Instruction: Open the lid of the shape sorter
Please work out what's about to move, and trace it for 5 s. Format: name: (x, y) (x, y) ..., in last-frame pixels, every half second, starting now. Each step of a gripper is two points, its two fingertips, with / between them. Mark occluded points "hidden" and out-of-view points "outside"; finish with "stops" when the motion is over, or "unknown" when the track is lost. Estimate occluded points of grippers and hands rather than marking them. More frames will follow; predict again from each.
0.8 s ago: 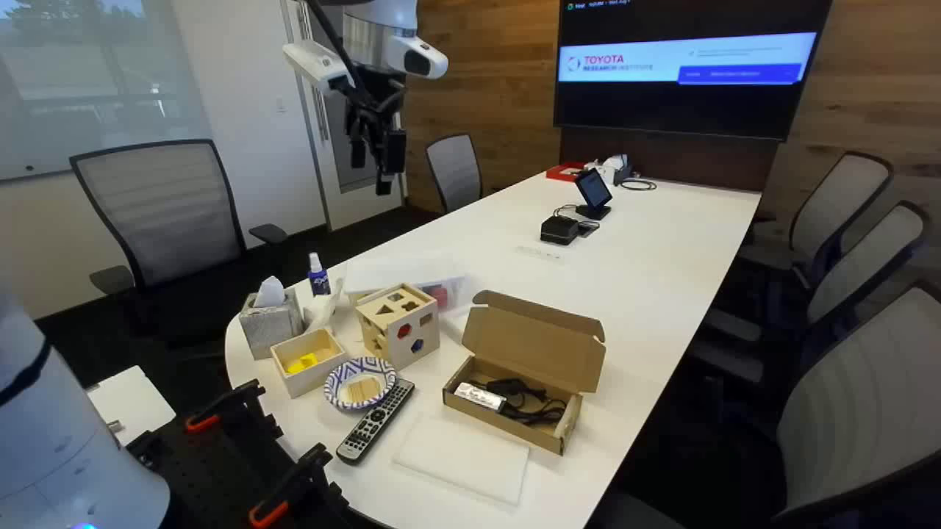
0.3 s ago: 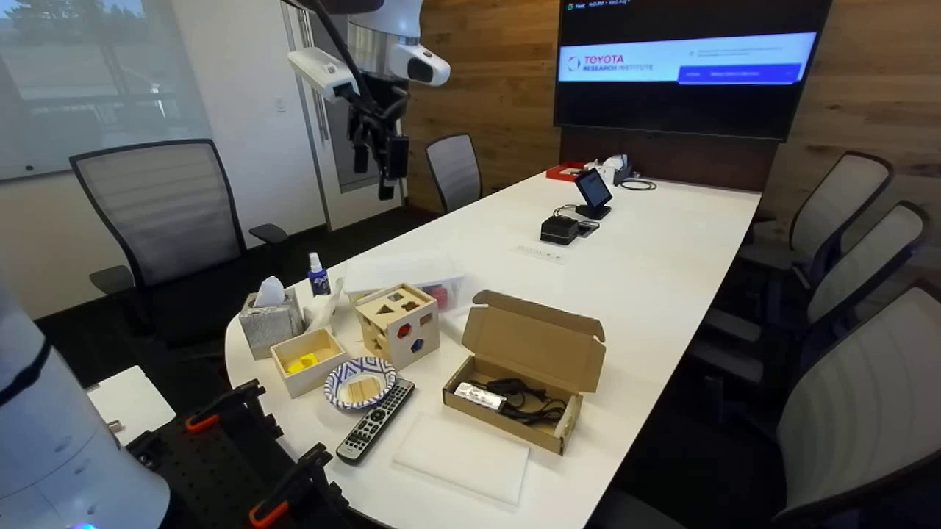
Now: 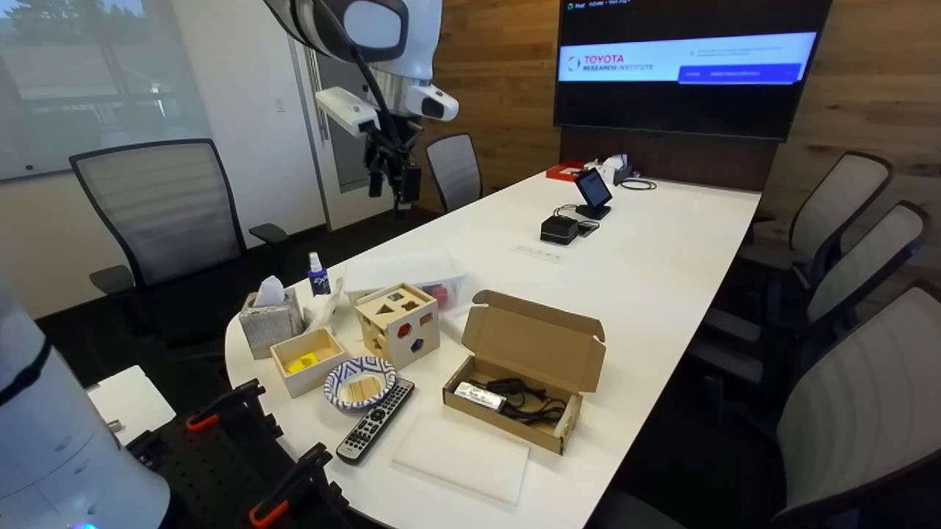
wooden lid with shape holes: (394, 306) (394, 306) (394, 306) (394, 306) (394, 306) (394, 306) (392, 306) (390, 307) (381, 310) (370, 315) (363, 317)
wooden shape sorter box: (398, 326) (398, 326) (398, 326) (398, 326) (398, 326) (398, 326) (398, 326) (397, 326) (391, 328) (385, 331) (381, 333)
gripper: (400, 220)/(377, 198) (399, 249)/(383, 234) (407, 278)/(391, 264) (418, 292)/(398, 278) (419, 301)/(399, 286) (417, 303)/(396, 288) (413, 305)/(392, 291) (413, 308)/(392, 293) (397, 313)/(376, 296) (385, 319)/(366, 300) (378, 321)/(360, 301)

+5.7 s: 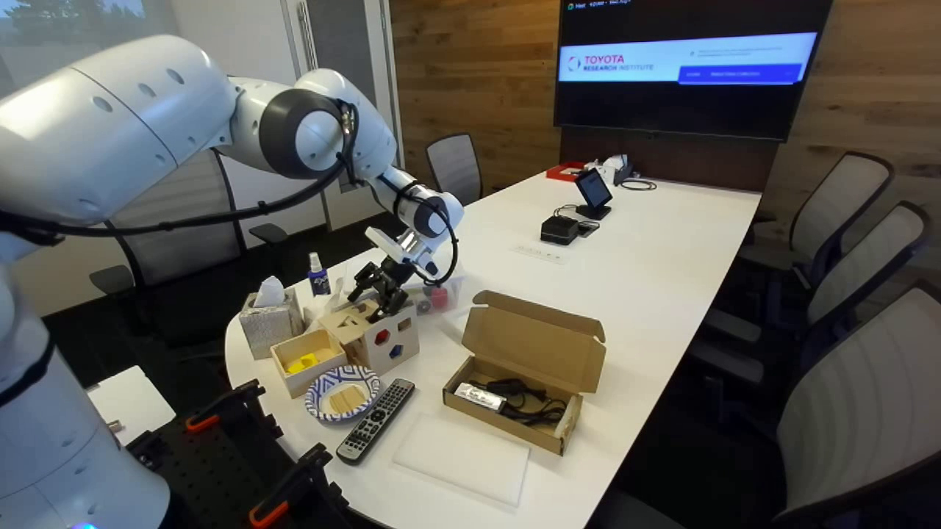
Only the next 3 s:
gripper: (370, 323)/(351, 302) (367, 323)/(348, 302) (363, 322)/(344, 301) (357, 322)/(339, 300) (367, 318)/(350, 295) (376, 281)/(360, 264) (395, 243)/(379, 234)

